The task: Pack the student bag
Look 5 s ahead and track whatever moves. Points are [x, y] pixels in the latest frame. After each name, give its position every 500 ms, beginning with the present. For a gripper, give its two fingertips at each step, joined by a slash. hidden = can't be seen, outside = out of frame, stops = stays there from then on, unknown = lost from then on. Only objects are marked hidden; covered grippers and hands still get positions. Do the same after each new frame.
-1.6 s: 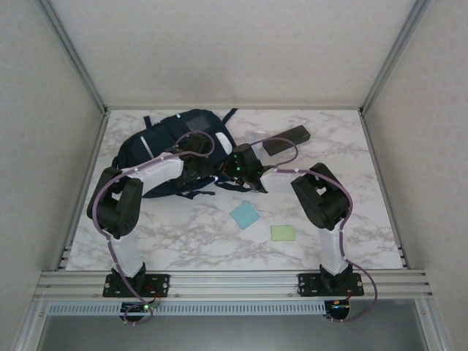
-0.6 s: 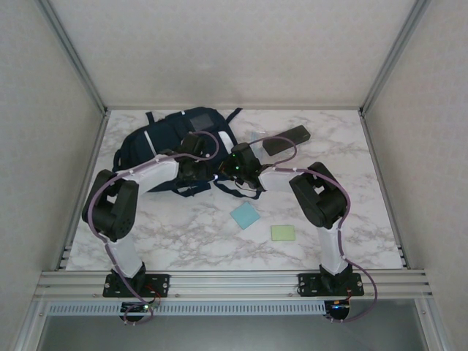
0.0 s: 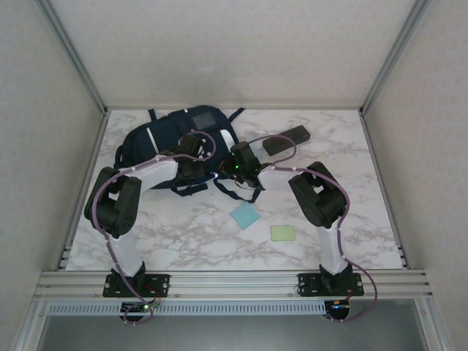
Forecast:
navy backpack: [178, 148] [177, 148] [176, 148] [175, 148] [175, 149] [176, 151] [182, 157] stops
left gripper: [188, 178]/[203, 175] [185, 176]/[199, 172] [181, 174]/[195, 169] [175, 176]/[186, 174] [181, 175]/[188, 173] [186, 172]/[194, 169] [181, 172]/[199, 164] [151, 183]/[166, 173] [147, 187]/[156, 179] stops
right gripper: [219, 168]/[221, 173] [217, 169]/[220, 173] [216, 169]/[218, 173] [216, 169]/[218, 173] [216, 169]/[218, 173] [217, 170]/[220, 174] [219, 170]/[226, 177] [204, 165]/[212, 173] [188, 180]/[196, 185] [190, 178]/[195, 181] [192, 176]/[196, 180]

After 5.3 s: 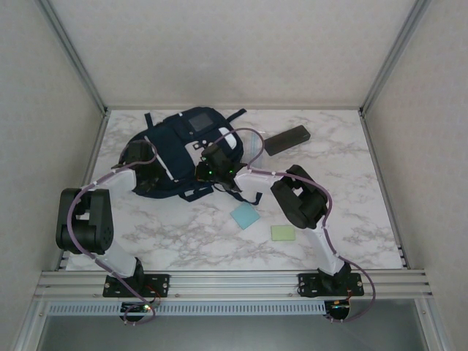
left gripper: [150, 185]/[155, 181] [151, 184]/[156, 180] [151, 184]/[159, 178] [167, 181]/[181, 174] [176, 180]/[192, 175] [191, 181]/[207, 178] [193, 183]/[209, 181] [195, 188]/[210, 186] [195, 188]/[209, 186] [191, 186]/[201, 184] [175, 183]/[183, 182]
right gripper: [196, 175]/[199, 180] [192, 176]/[197, 182] [192, 169]/[199, 176] [216, 163]/[221, 168] [223, 161]/[227, 165] [225, 160]/[229, 165] [225, 160]/[230, 165] [225, 160]/[230, 165] [225, 161]/[229, 165] [221, 164]/[225, 168] [215, 159]/[219, 163]

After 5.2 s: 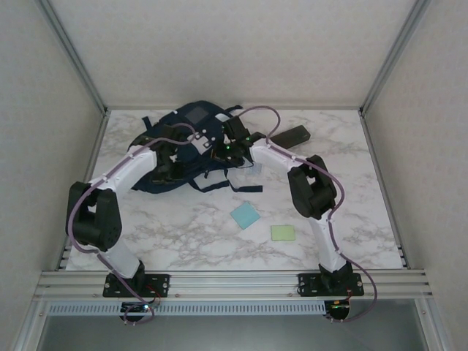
navy backpack: [185, 148] [184, 147] [188, 148] [195, 149] [195, 149] [195, 149] [189, 149] [187, 148] stops
left gripper: [165, 182]/[173, 181] [159, 181]/[166, 180] [174, 177]/[181, 175] [184, 178]/[191, 177] [175, 181]/[182, 180] [166, 184]/[173, 182] [160, 185]/[168, 181] [169, 185]/[178, 180] [185, 184]/[194, 180] [183, 185]/[190, 182] [168, 183]/[175, 179]
right gripper: [212, 154]/[216, 159] [216, 146]/[222, 151] [217, 150]/[231, 160] [204, 162]/[205, 173] [205, 166]/[207, 173] [207, 170]/[209, 174] [210, 160]/[212, 165] [218, 154]/[226, 160] [224, 155]/[240, 163] [217, 167]/[227, 176] [220, 171]/[223, 176]

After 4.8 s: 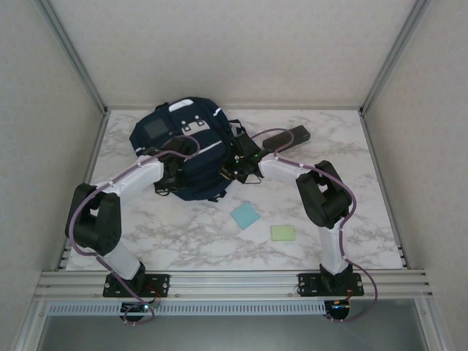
clear plastic pen pouch: [255, 153] [255, 153] [255, 153] [255, 153] [255, 153] [255, 153] [254, 154] [254, 155] [251, 162] [249, 156] [247, 153]
left gripper: [175, 187]/[182, 184] [157, 176]/[164, 173] [141, 164]/[148, 159] [144, 158]/[154, 149] [175, 169]/[188, 153] [194, 173]/[208, 155] [201, 167]/[216, 148] [205, 175]/[224, 148] [224, 184]/[241, 155] [233, 181]/[242, 153] [236, 170]/[241, 158]
right gripper: [220, 171]/[224, 175] [219, 172]/[222, 176] [214, 170]/[217, 174] [217, 162]/[226, 168] [254, 160]/[267, 163] [253, 165]/[263, 168] [253, 163]/[257, 165] [253, 157]/[257, 161] [253, 168]/[257, 172] [253, 157]/[256, 162] [250, 157]/[256, 166]

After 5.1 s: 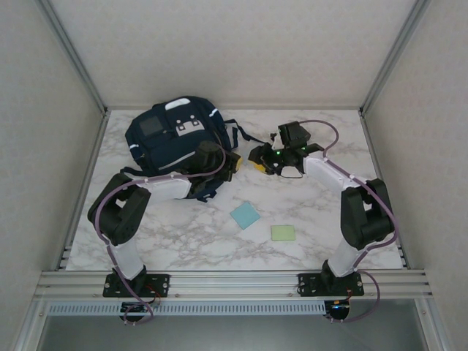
navy backpack: [182, 146] [182, 146] [182, 146] [182, 146] [182, 146] [182, 146] [183, 146] [192, 150] [198, 153] stops
clear plastic pen pouch: [246, 152] [244, 151] [250, 154] [263, 157] [270, 160] [272, 160] [273, 159] [252, 155] hidden hidden hidden
left gripper: [237, 167]/[241, 159] [239, 163]/[242, 156] [227, 184]/[241, 157] [212, 175]/[223, 166] [198, 167]/[208, 165] [195, 168]/[203, 167] [195, 158]/[202, 156] [202, 141]/[207, 137] [206, 133]/[210, 129] [204, 133]/[208, 129] [202, 134]/[205, 130]
right gripper: [249, 157]/[256, 167] [246, 154]/[257, 172] [254, 154]/[257, 159] [263, 159]/[266, 163] [267, 164]/[270, 167] [269, 163]/[272, 167] [270, 163]/[273, 167] [252, 158]/[255, 162] [224, 155]/[227, 160] [222, 149]/[229, 158] [240, 141]/[252, 155]

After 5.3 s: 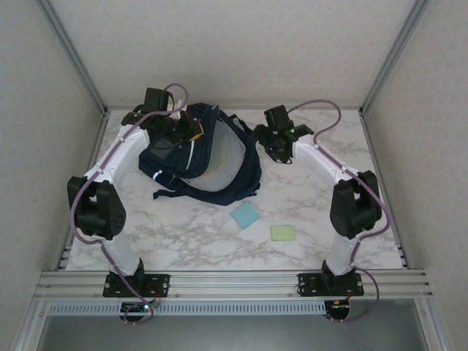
black rectangular case: [287, 141] [286, 140] [283, 137] [283, 135] [286, 141] [258, 146] [226, 151] [216, 156] hidden hidden hidden
left gripper: [200, 135]/[203, 131] [199, 140]/[202, 136] [199, 141]/[202, 137] [199, 141]/[202, 137] [199, 139]/[202, 135] [200, 137]/[203, 133] [201, 136]/[204, 131] [202, 136]/[205, 131] [206, 138]/[209, 134] [210, 139]/[213, 134] [211, 137]/[214, 133]
right gripper: [252, 135]/[268, 153] [264, 143]/[287, 159] [262, 140]/[285, 154] [266, 141]/[283, 152] [269, 144]/[286, 155] [244, 151]/[261, 159] [215, 158]/[231, 165] [207, 159]/[223, 166] [206, 157]/[218, 168] [212, 156]/[221, 169] [219, 156]/[225, 168]

